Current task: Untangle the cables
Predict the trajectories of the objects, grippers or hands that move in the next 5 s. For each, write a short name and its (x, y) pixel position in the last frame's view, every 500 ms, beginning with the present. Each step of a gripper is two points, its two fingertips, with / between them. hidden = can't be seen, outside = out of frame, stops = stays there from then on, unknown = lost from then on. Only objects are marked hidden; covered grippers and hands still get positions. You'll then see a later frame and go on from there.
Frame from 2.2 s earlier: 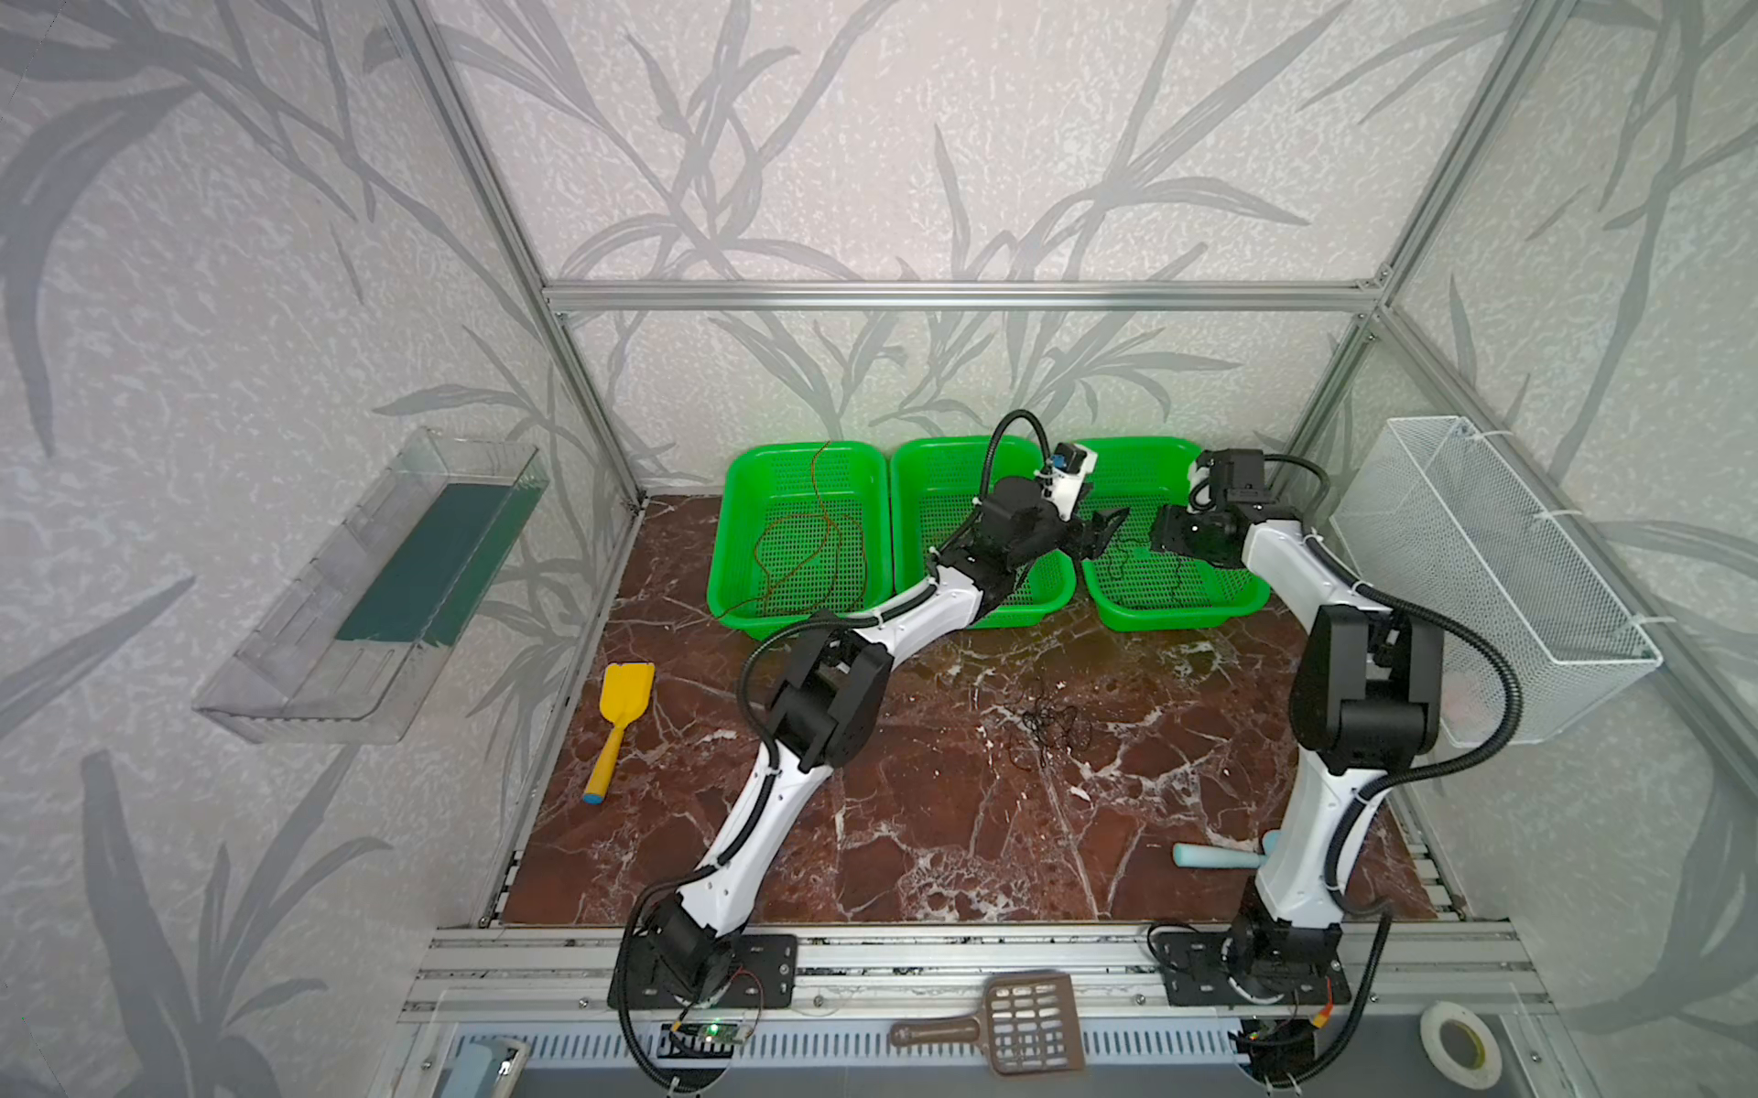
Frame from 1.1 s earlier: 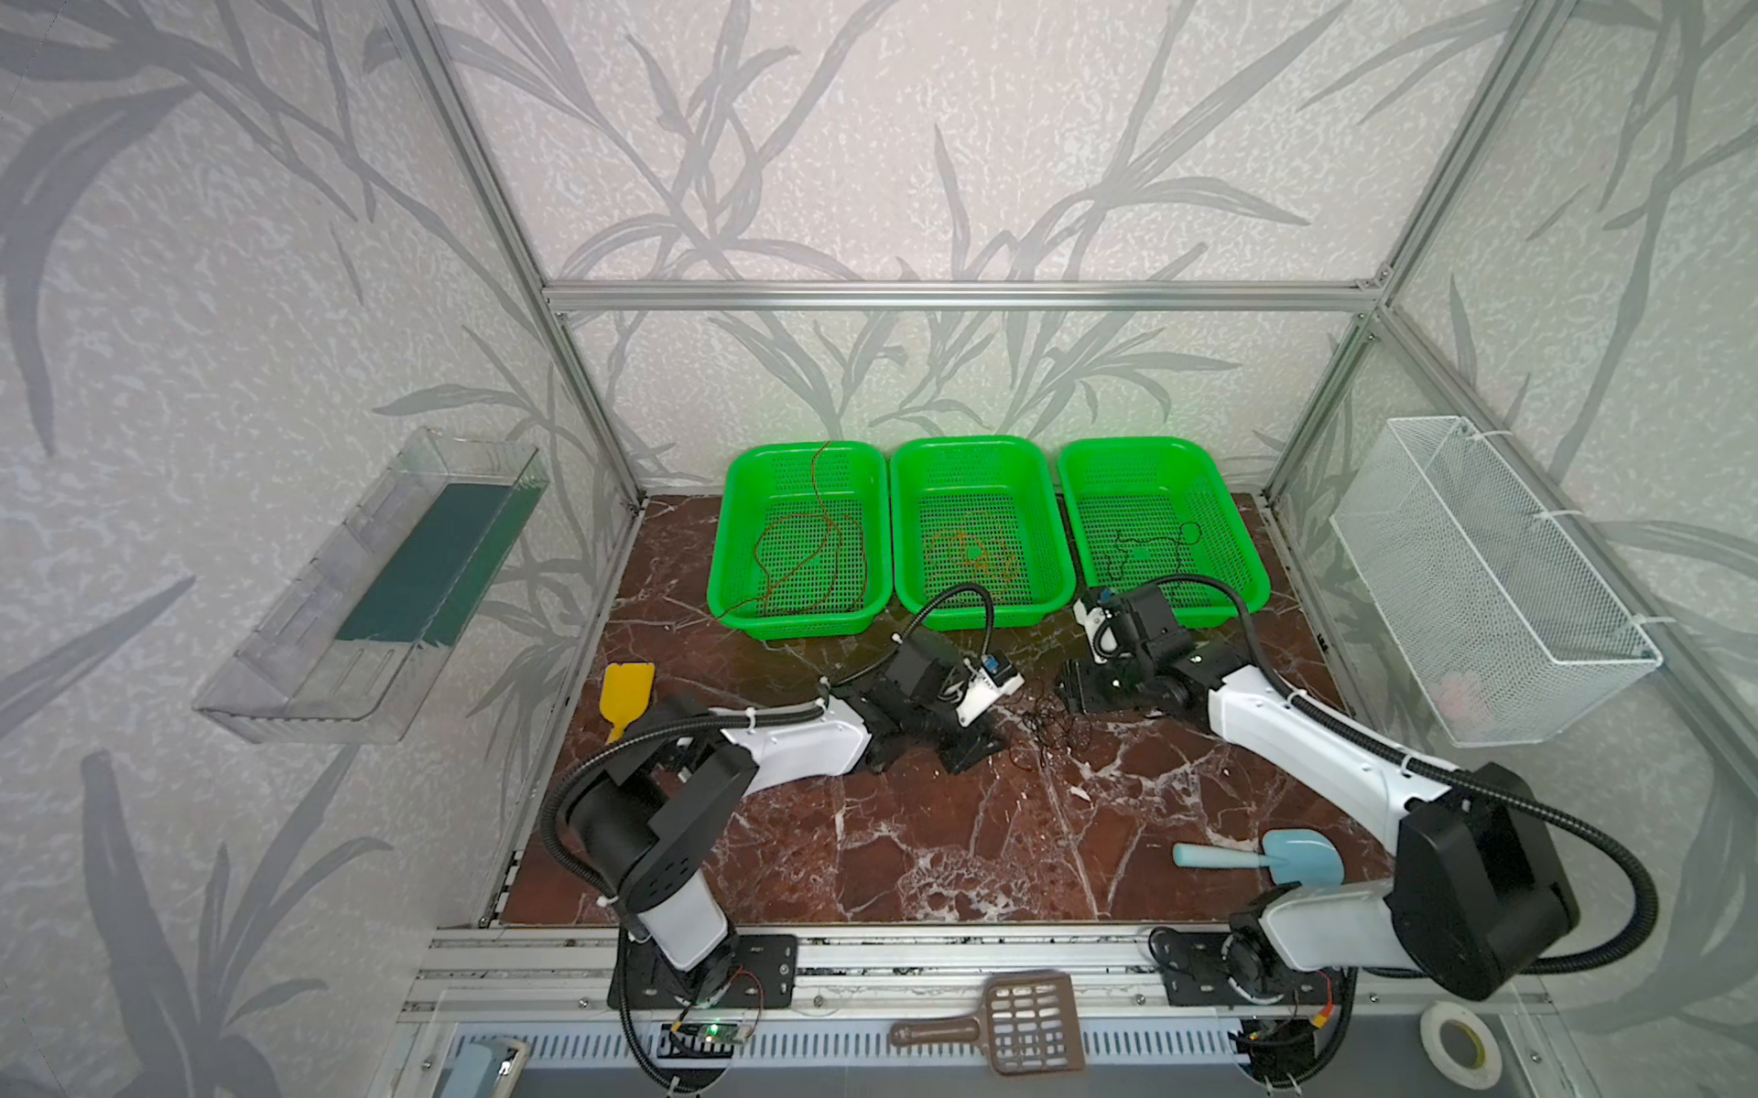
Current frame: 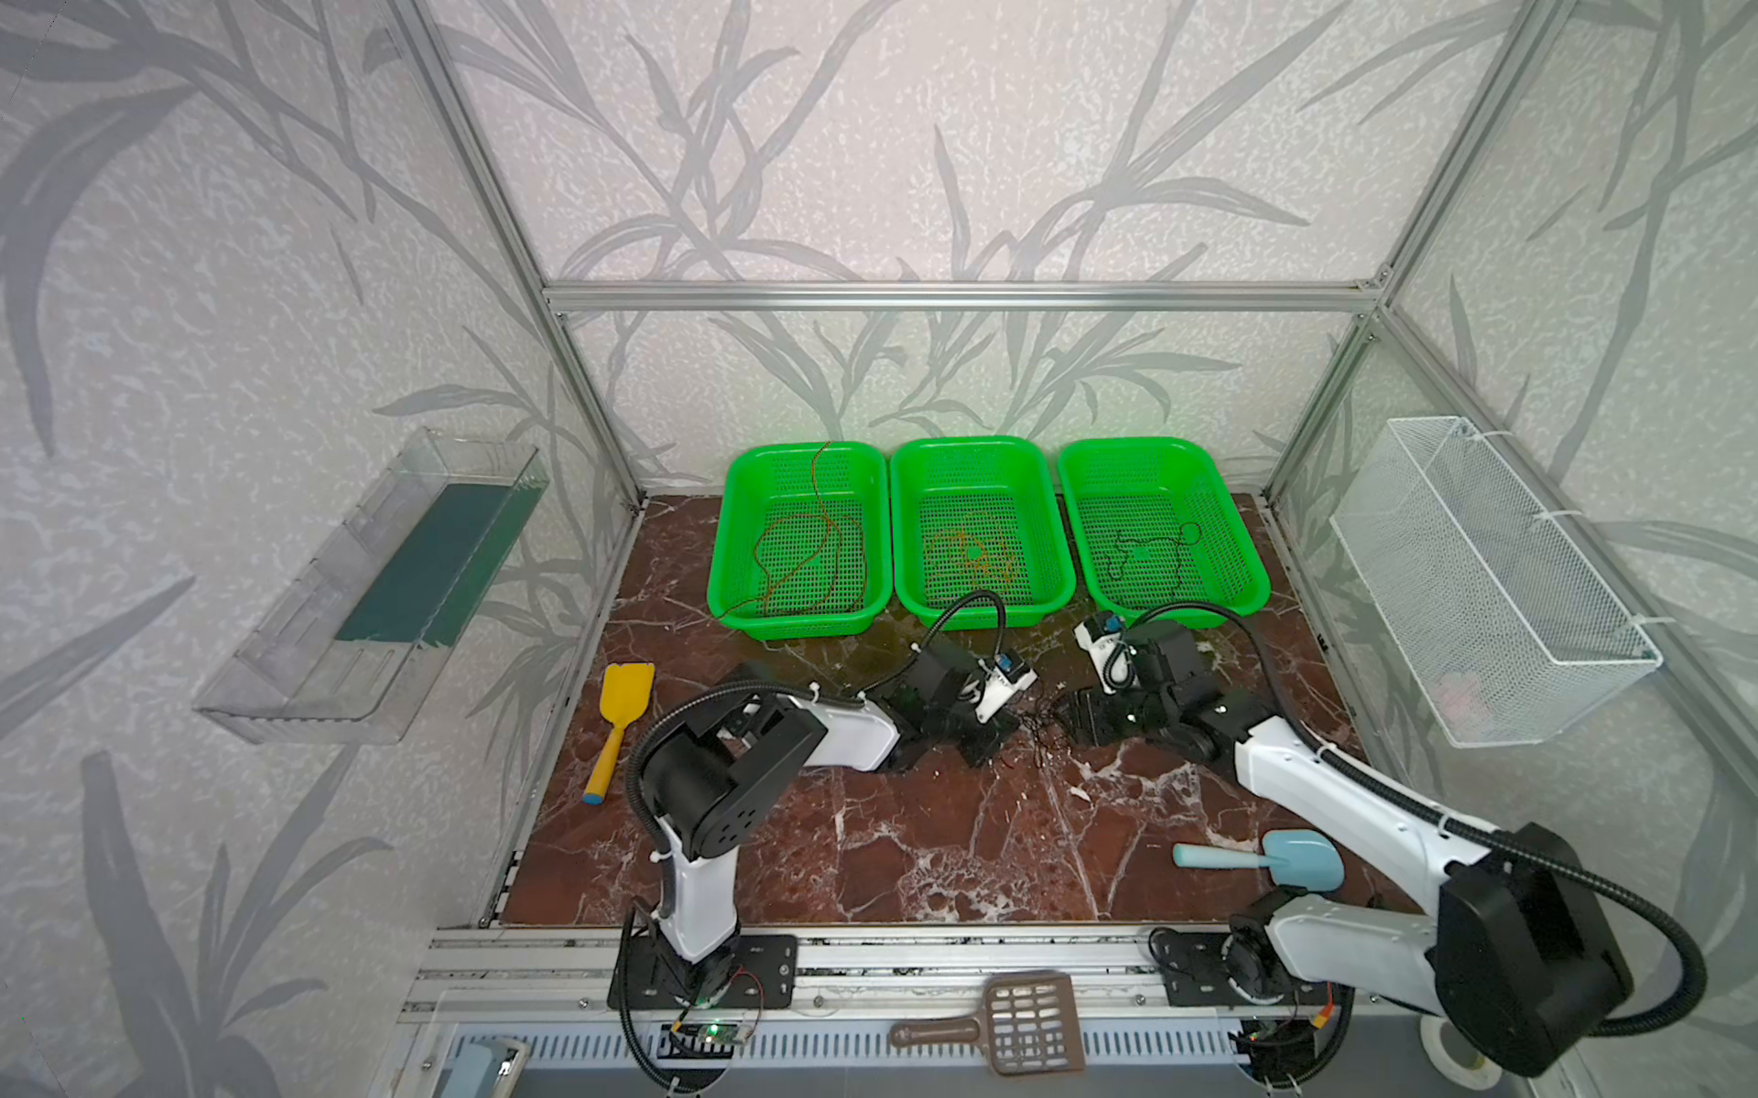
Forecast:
thin black cable: (1047, 727) (1042, 718) (1037, 705) (1033, 682) (1027, 645) (1015, 575) (1023, 561) (1039, 558) (1064, 553) (1111, 549) (1151, 560)
robot's left gripper: (1019, 727)/(1019, 727) (1027, 665)/(1027, 665) (1019, 651)/(1019, 651) (1013, 587)/(1013, 587) (986, 533)/(986, 533) (1002, 459)/(1002, 459) (1007, 463)/(1007, 463) (1041, 486)/(1041, 487) (1053, 487)/(1053, 487) (1025, 502)/(1043, 539) (986, 584)/(1012, 623)
robot's right gripper: (1049, 705)/(1083, 695) (1010, 705)/(1039, 682) (1006, 666)/(1023, 652) (1028, 689)/(1030, 688) (1042, 686)/(1042, 686) (1027, 707)/(1049, 699) (999, 643)/(1034, 619) (1001, 604)/(1041, 580) (1019, 584)/(1029, 578) (1100, 526)/(1101, 526) (1162, 468)/(1162, 468)

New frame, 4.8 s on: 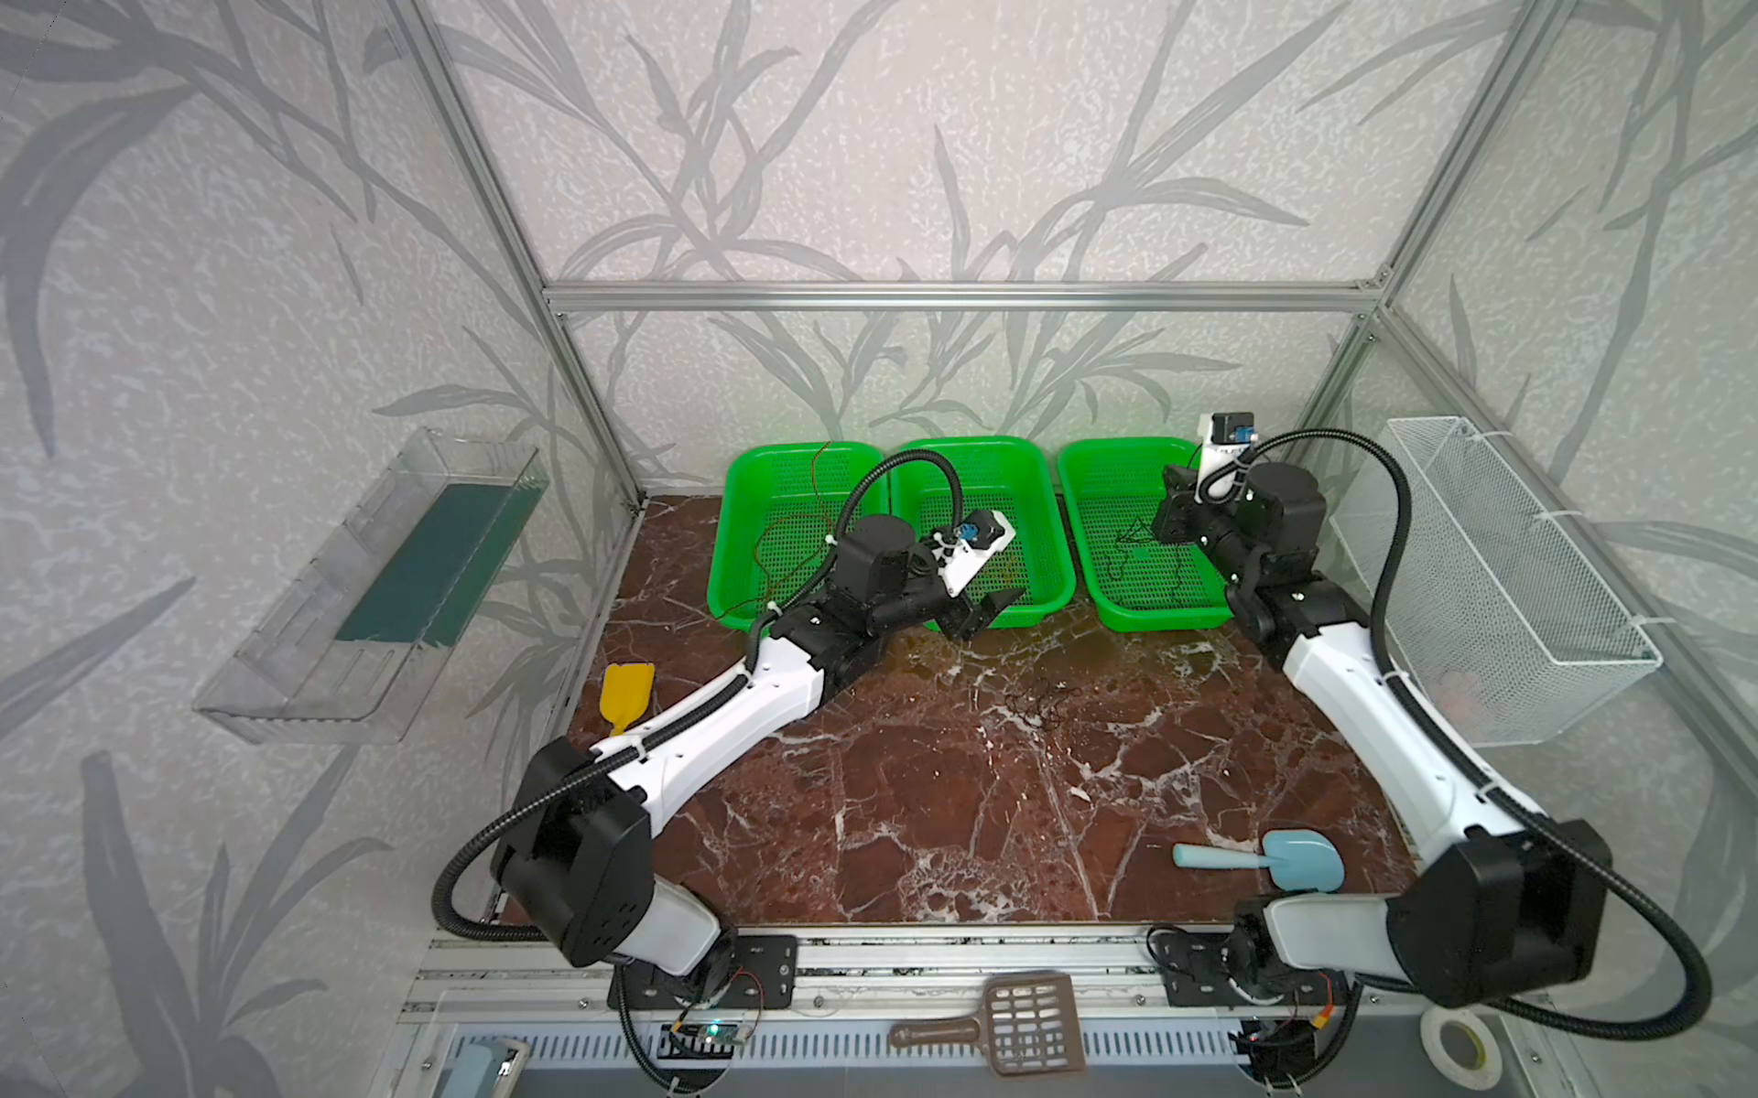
robot's left gripper: (993, 546)/(1023, 591) (994, 641)/(1015, 675) (1003, 684)/(1019, 710) (1024, 676)/(1036, 693) (1022, 685)/(1022, 685) (1010, 667)/(1010, 667) (951, 637)/(951, 637) (916, 653)/(916, 653) (920, 668)/(926, 671) (915, 676)/(944, 689) (952, 657)/(974, 672)
robot's right gripper: (1164, 463)/(1164, 463) (1135, 507)/(1167, 508) (1137, 539)/(1188, 542) (1093, 644)/(1134, 645) (1045, 706)/(1082, 709) (1056, 711)/(1064, 711) (1109, 694)/(1110, 694) (1140, 681)/(1141, 681) (1143, 652)/(1143, 652) (1120, 634)/(1120, 634) (1115, 634)/(1115, 634)

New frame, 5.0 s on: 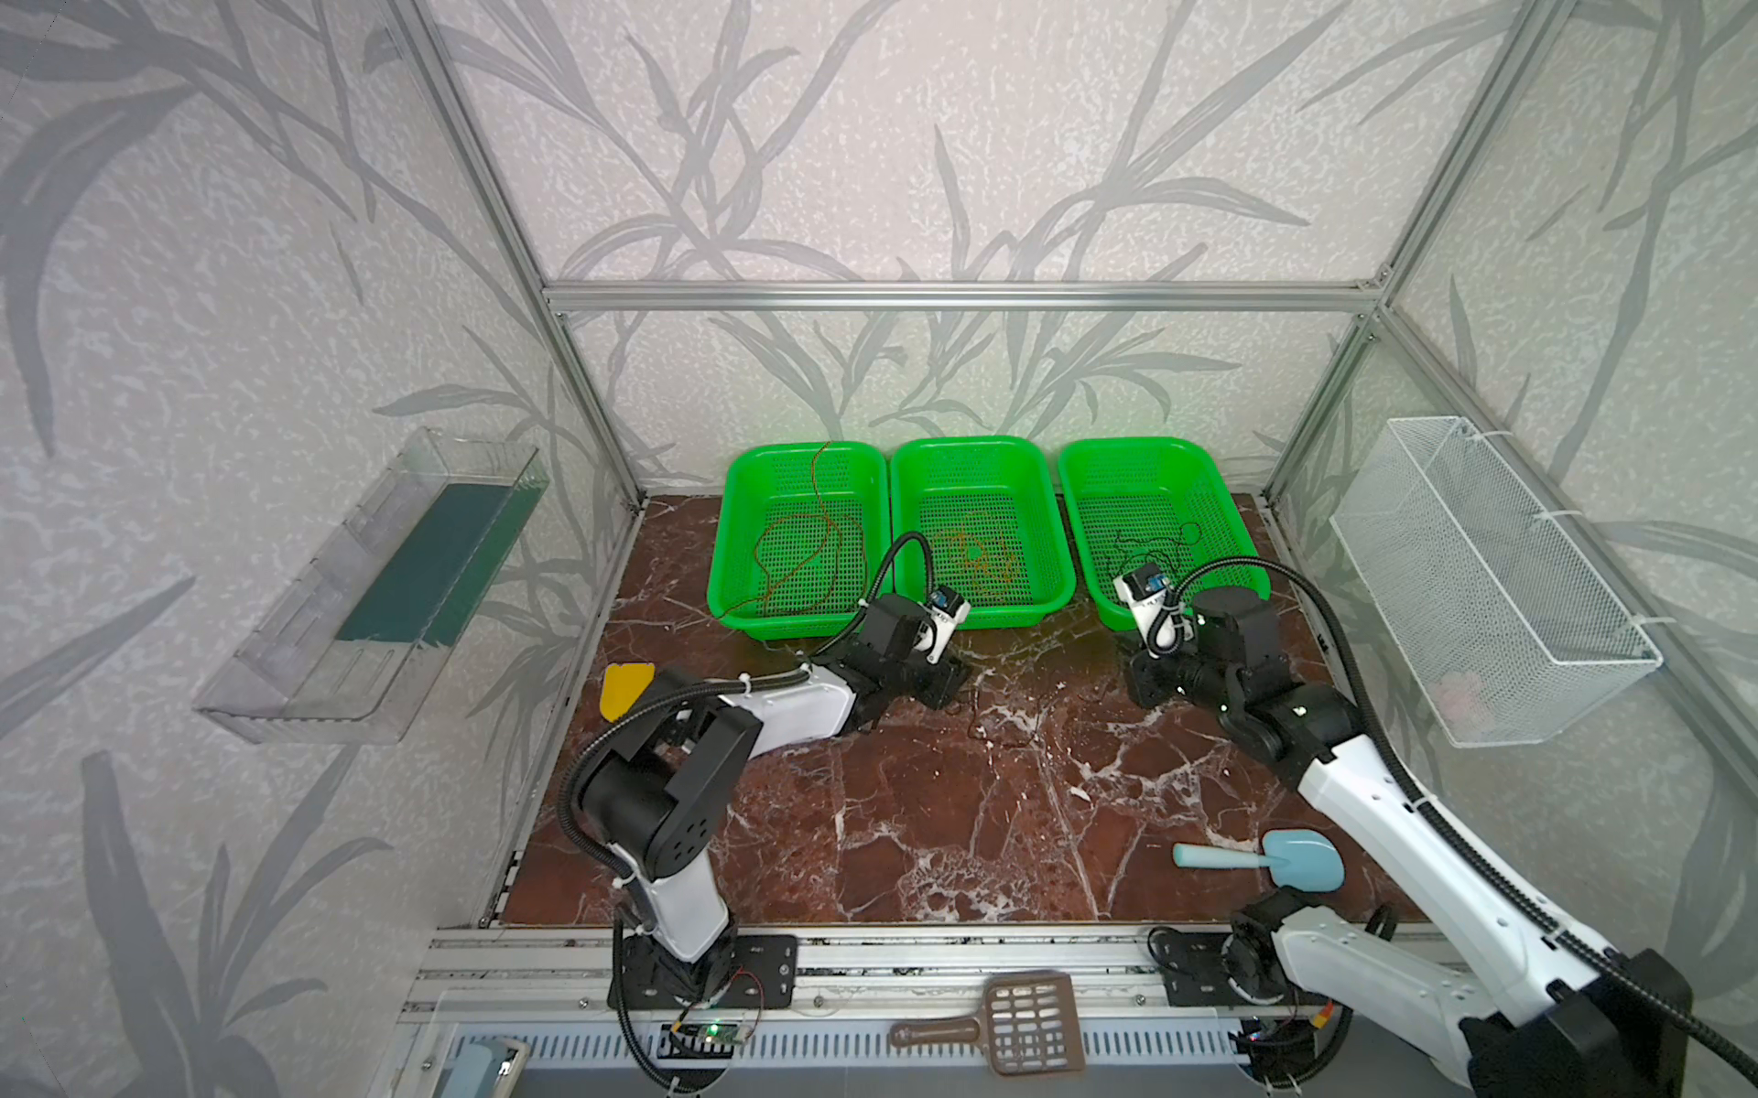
thin black cable: (1044, 700) (1049, 703) (1049, 703) (1049, 703) (1077, 681) (1098, 628) (1120, 585) (1136, 559) (1138, 561) stops
robot's left gripper: (952, 657)/(974, 672) (981, 689)/(992, 700) (977, 694)/(989, 706) (976, 696)/(978, 698) (964, 606)/(964, 606) (914, 485)/(914, 485) (960, 459)/(960, 459) (1083, 462)/(1083, 462) (1138, 486)/(1138, 486) (1114, 509)/(1154, 534) (1024, 488)/(1072, 517)
robot's right gripper: (1115, 634)/(1115, 634) (1119, 636)/(1119, 636) (1120, 636)/(1120, 636) (1127, 633)/(1127, 633) (1198, 620)/(1198, 620) (1324, 608)/(1324, 608) (1331, 570)/(1332, 570) (1245, 504)/(1245, 504) (1222, 469)/(1225, 469) (1198, 491)/(1254, 490) (1165, 520)/(1233, 519)

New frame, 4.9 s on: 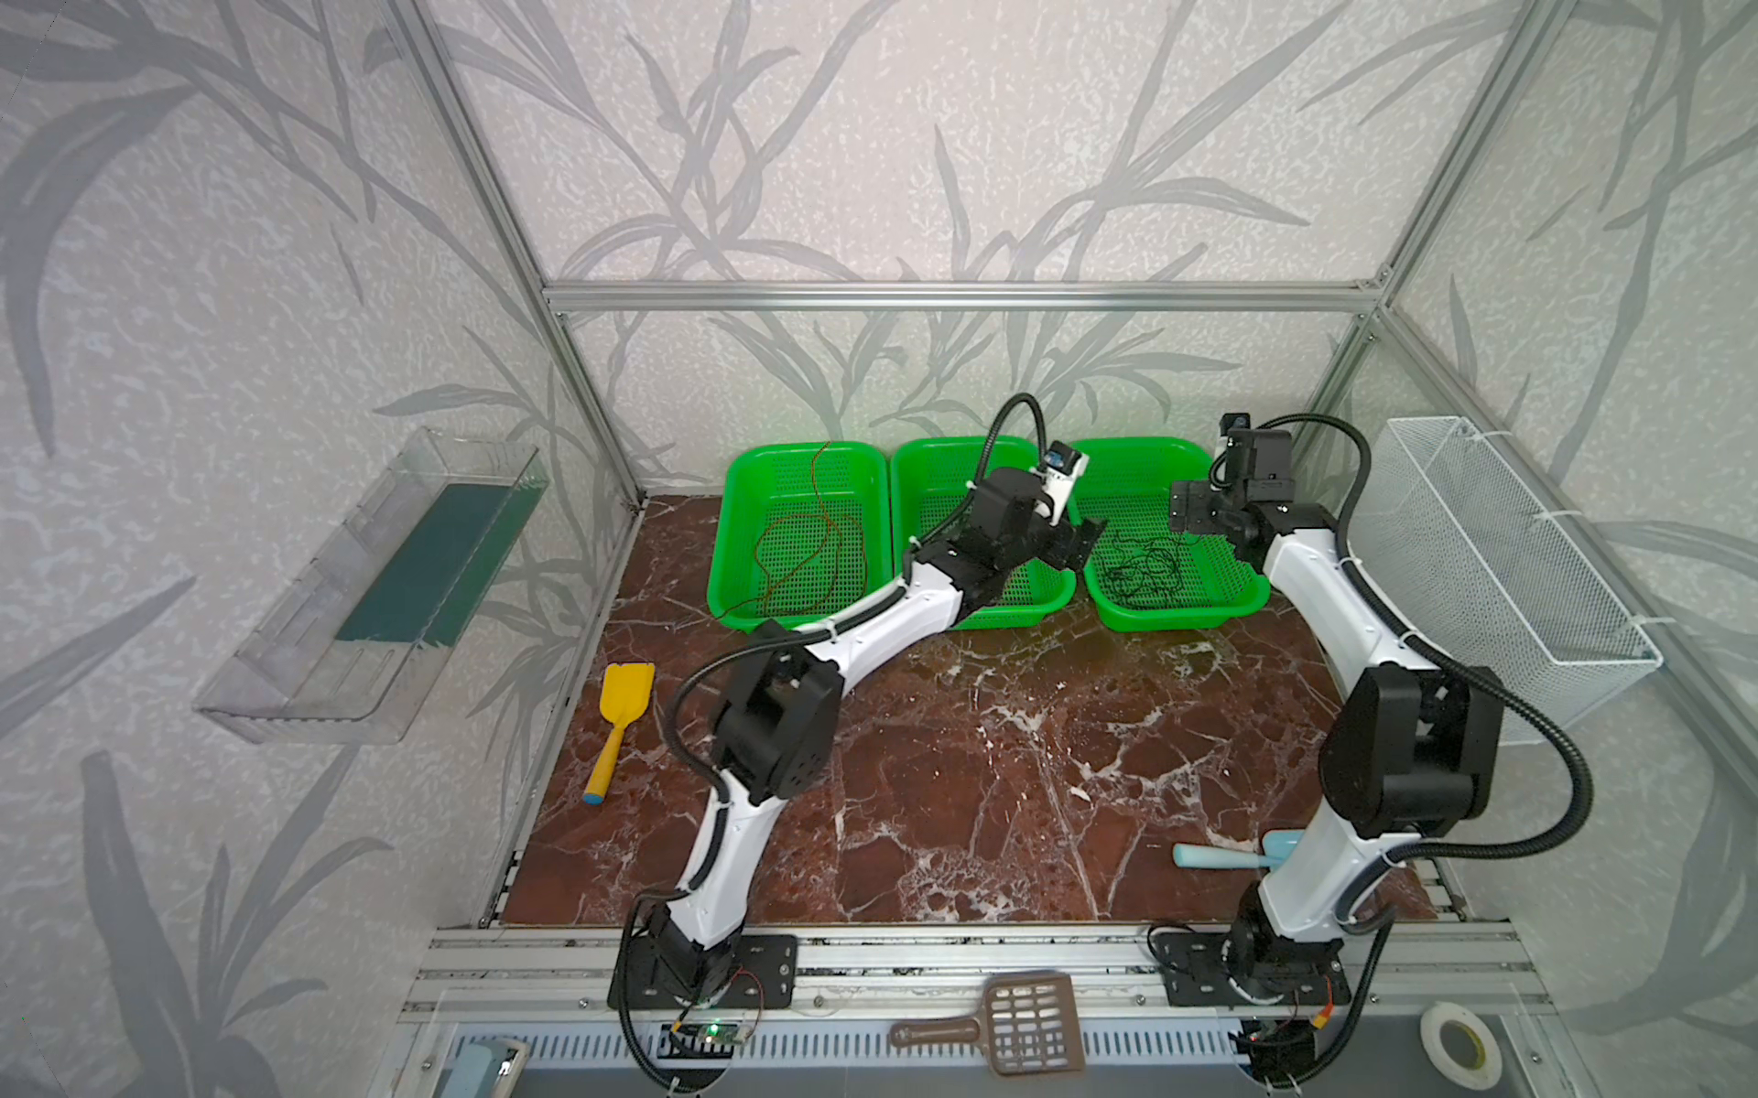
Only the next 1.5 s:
robot's left gripper: (1055, 491)/(1101, 518) (773, 586)/(842, 596) (692, 651)/(756, 645) (685, 646)/(752, 636)
robot's right gripper: (1180, 494)/(1250, 494) (1136, 633)/(1201, 627) (1121, 649)/(1184, 638) (1115, 644)/(1177, 631)

